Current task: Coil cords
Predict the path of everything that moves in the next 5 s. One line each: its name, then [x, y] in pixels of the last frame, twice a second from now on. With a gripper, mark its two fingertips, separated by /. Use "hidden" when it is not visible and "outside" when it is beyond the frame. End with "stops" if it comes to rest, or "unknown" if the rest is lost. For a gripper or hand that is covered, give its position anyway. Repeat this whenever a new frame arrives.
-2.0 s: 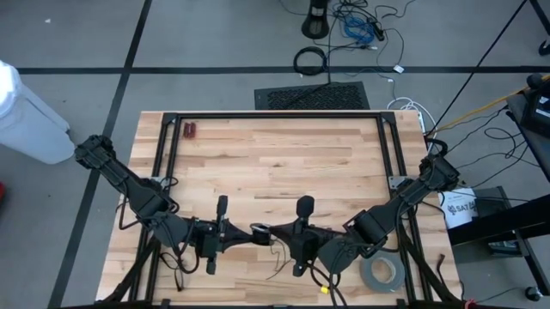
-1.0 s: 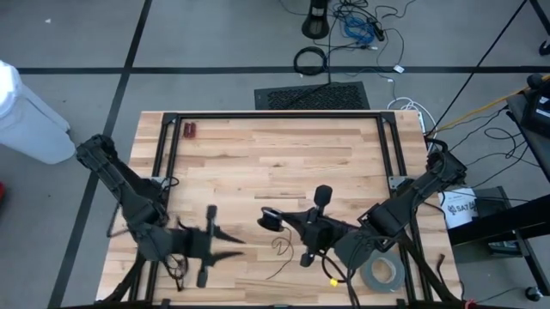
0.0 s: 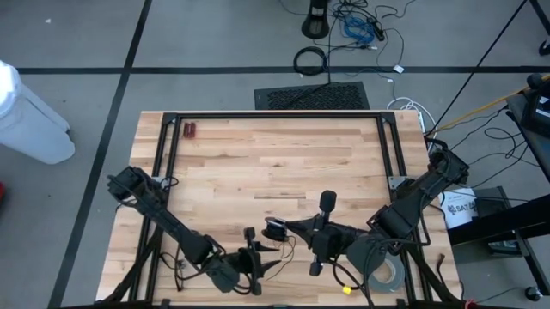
black wire spool: [275, 229] [275, 229] [275, 229] [275, 229] [276, 230] [277, 232] [279, 235] [280, 234] [277, 225] [271, 216] [269, 205]
thin wire: [287, 255] [286, 255] [286, 255] [286, 254] [285, 253] [278, 247] [259, 235] [243, 226] [240, 226] [243, 227] [247, 227]
robot's left gripper: [280, 249]/[281, 259] [281, 241]/[284, 256] [285, 241]/[286, 254] [286, 244]/[286, 250] [284, 242]/[284, 243] [268, 227]/[268, 227] [246, 214]/[246, 214] [233, 204]/[233, 204] [233, 207]/[233, 207] [235, 208]/[235, 208] [244, 207]/[244, 207]
robot's right gripper: [285, 223]/[285, 223] [286, 223]/[286, 223] [286, 223]/[286, 223] [286, 223]/[286, 223] [286, 223]/[286, 223] [287, 226]/[287, 226] [289, 225]/[289, 225] [289, 231]/[289, 231] [286, 221]/[286, 221] [281, 214]/[281, 214] [277, 203]/[277, 203]

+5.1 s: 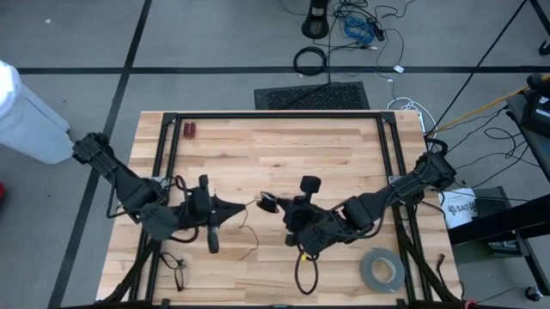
black wire spool: [268, 203] [264, 195] [262, 193] [262, 197] [264, 203] [271, 211] [278, 219] stops
thin wire: [248, 227] [262, 229] [272, 230] [276, 232] [274, 235] [280, 240] [290, 246] [292, 248] stops
robot's left gripper: [245, 206]/[245, 206] [262, 208]/[262, 208] [276, 214]/[276, 215] [280, 218]/[280, 218] [277, 219]/[277, 219] [270, 231]/[271, 236] [278, 249]/[279, 256] [291, 263]/[292, 270] [294, 254]/[296, 267] [293, 268]/[293, 282] [297, 257]/[298, 271]
robot's right gripper: [278, 199]/[278, 199] [273, 190]/[273, 190] [271, 189]/[271, 189] [270, 194]/[270, 194] [274, 200]/[274, 200] [278, 206]/[278, 206] [288, 215]/[288, 215] stops

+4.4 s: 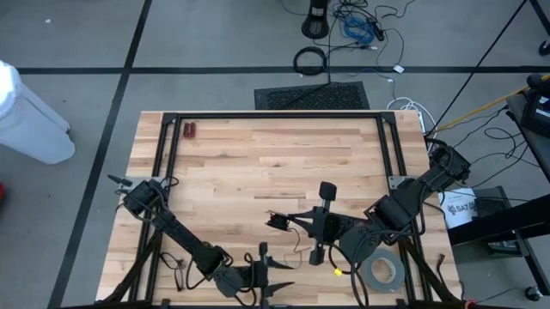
robot's left gripper: [293, 268]/[294, 282] [296, 261]/[297, 275] [293, 267]/[294, 281] [292, 261]/[293, 275] [291, 263]/[293, 276] [279, 254]/[281, 266] [281, 257]/[280, 271] [293, 255]/[292, 268] [298, 246]/[297, 258] [299, 255]/[298, 267] [296, 251]/[296, 264]

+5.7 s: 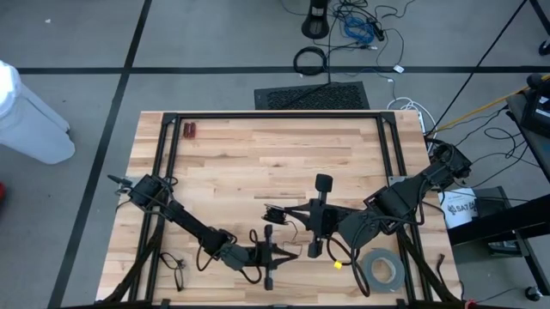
black wire spool: [275, 215] [276, 217] [278, 223] [280, 233] [283, 237] [286, 240] [286, 243] [283, 245] [281, 247] stops
thin wire: [294, 240] [291, 240] [248, 222] [240, 221] [238, 222] [236, 222] [234, 222] [231, 223] stops
robot's left gripper: [297, 256]/[297, 257] [283, 242]/[283, 242] [246, 223]/[247, 224] [239, 220]/[239, 220] [232, 219]/[232, 219] [228, 219]/[228, 220] [226, 226]/[226, 226] [224, 226]/[224, 226] [223, 222]/[223, 222] stops
robot's right gripper: [285, 208]/[285, 208] [286, 211]/[286, 211] [288, 218]/[288, 218] [289, 227]/[289, 227] [296, 228]/[296, 228] [295, 233]/[295, 233] [292, 235]/[292, 235] [291, 239]/[291, 239] [289, 241]/[289, 241] stops

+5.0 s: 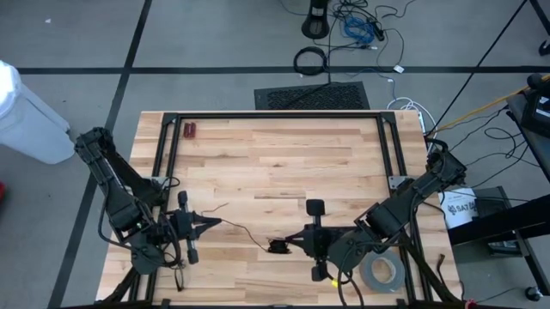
black wire spool: [278, 246] [279, 250] [276, 244] [268, 226] [260, 208] [255, 207] [255, 208] [257, 214] [262, 220] [267, 227] [269, 232]
thin wire: [227, 222] [226, 220] [227, 218] [232, 215] [236, 212] [263, 218] [270, 225] [269, 233] [275, 245] [285, 253] [291, 253]
robot's left gripper: [221, 220]/[221, 220] [220, 218]/[220, 218] [221, 219]/[221, 219] [224, 217]/[224, 217] [234, 216]/[234, 216] [263, 225]/[263, 225] [273, 237]/[273, 237] [272, 239]/[272, 240] [262, 252]/[263, 257] [262, 259]/[263, 264] [275, 280]/[275, 285]
robot's right gripper: [286, 239]/[286, 239] [286, 241]/[286, 241] [284, 240]/[284, 240] [271, 222]/[271, 222] [269, 205]/[269, 205] [265, 204]/[265, 204] [265, 205]/[265, 205] [266, 210]/[266, 210] [271, 215]/[271, 215] [278, 224]/[278, 224] [279, 228]/[279, 228]

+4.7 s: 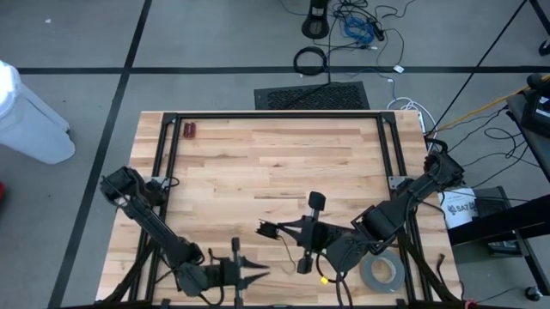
black wire spool: [268, 229] [271, 234] [274, 238] [274, 238] [274, 238] [274, 238] [274, 238] [274, 241] [277, 247] [278, 251] [279, 254]
thin wire: [289, 255] [293, 254] [297, 261] [296, 259] [295, 257] [295, 256] [296, 255] [292, 255] [276, 256] [264, 255] [256, 252]
robot's left gripper: [269, 267]/[269, 272] [282, 278]/[281, 285] [293, 263]/[293, 278] [299, 264]/[298, 279] [299, 263]/[299, 274] [301, 262]/[301, 270] [300, 264]/[301, 265] [295, 263]/[295, 263] [279, 254]/[279, 254] [269, 261]/[269, 261] [263, 255]/[263, 255]
robot's right gripper: [278, 225]/[278, 225] [279, 229]/[279, 229] [283, 231]/[283, 231] [283, 232]/[283, 232] [283, 232]/[283, 232] [283, 232]/[283, 232] [283, 232]/[283, 232] [284, 236]/[284, 236] [286, 240]/[286, 240] [288, 245]/[288, 245] [290, 248]/[290, 248]

